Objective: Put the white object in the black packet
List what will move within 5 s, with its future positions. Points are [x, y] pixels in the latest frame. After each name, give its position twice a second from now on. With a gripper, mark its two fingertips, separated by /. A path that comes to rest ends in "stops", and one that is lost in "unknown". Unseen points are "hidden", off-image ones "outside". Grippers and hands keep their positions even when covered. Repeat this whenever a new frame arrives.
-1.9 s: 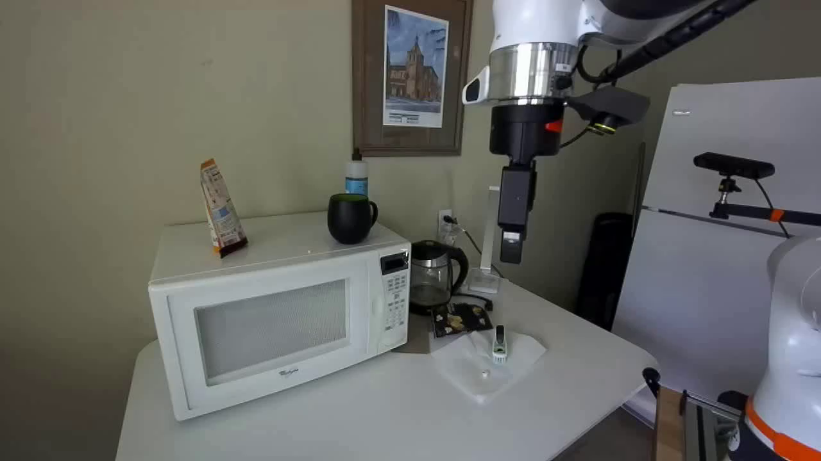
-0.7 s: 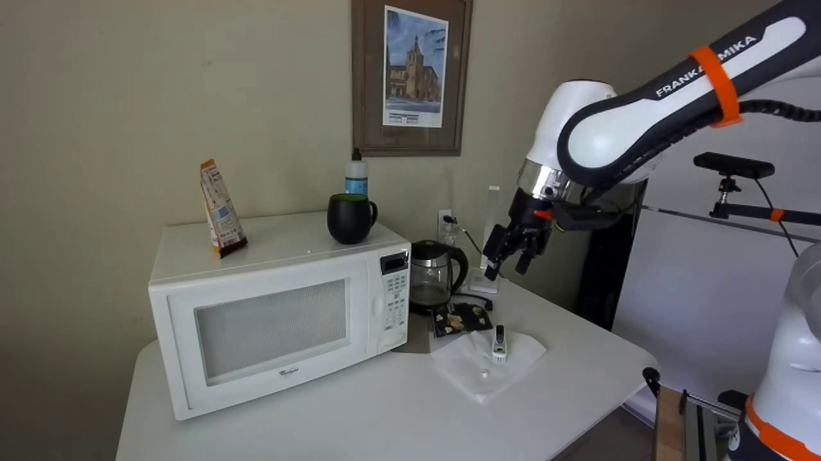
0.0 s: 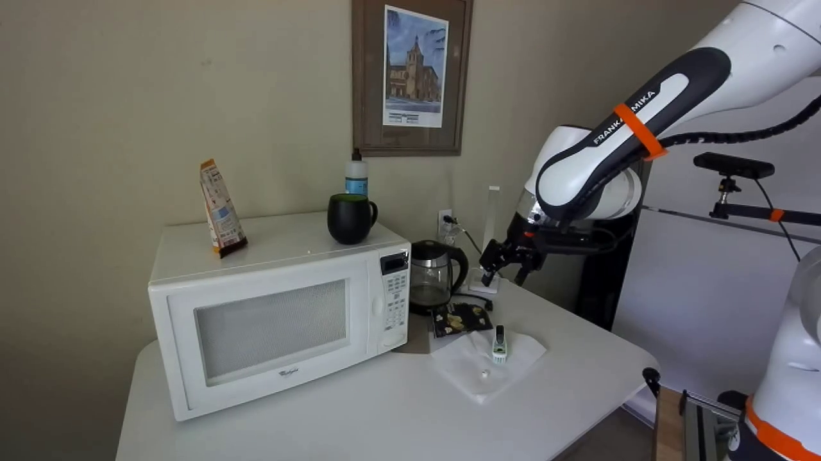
gripper: [516, 284]/[486, 285] [519, 294]/[489, 297] [531, 331]/[501, 337] [527, 351]/[496, 358] [511, 365]/[480, 370] [500, 371]/[475, 375] [495, 375]/[476, 378] [491, 376]/[477, 378] stops

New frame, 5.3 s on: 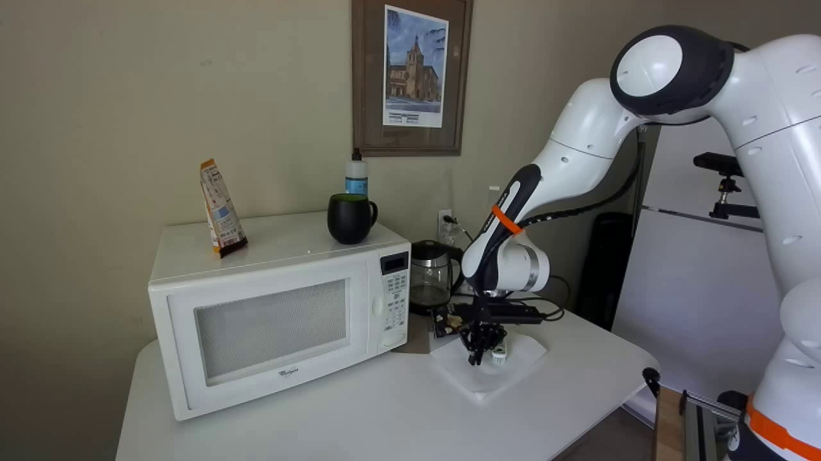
small white object: [475, 361] [474, 317] [496, 300] [501, 303] [495, 305] [486, 311] [479, 316] [477, 316] hidden hidden hidden
gripper: [477, 364]/[473, 364] [480, 311]/[476, 310] [503, 304]/[499, 302] [503, 309]/[500, 307] [499, 309]/[496, 306] [491, 315]/[489, 312] [484, 317]/[482, 314] [479, 317]/[477, 314] [477, 318]/[475, 316] [475, 321]/[473, 319] [471, 323]/[467, 318]

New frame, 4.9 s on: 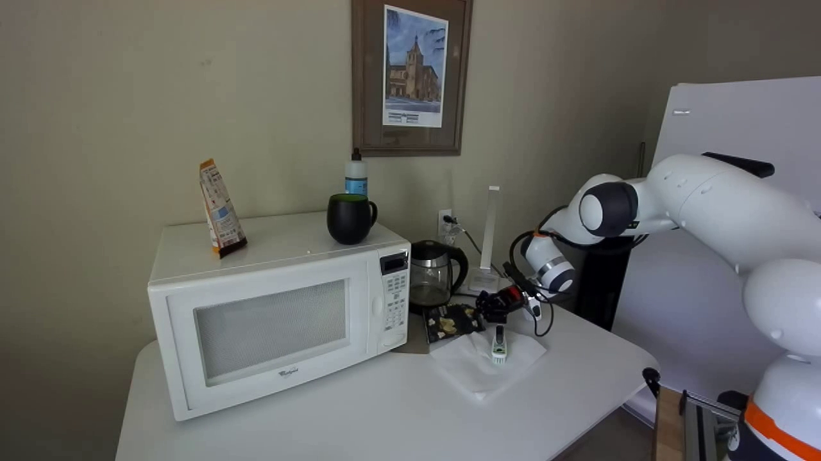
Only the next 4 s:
gripper: [471, 321]/[469, 318] [475, 325]/[464, 312] [471, 321]/[466, 314] [469, 317]/[469, 316] [478, 311]/[477, 311] [499, 310]/[498, 310] [502, 306]/[502, 306] [540, 298]/[528, 295] [583, 265]/[558, 268]

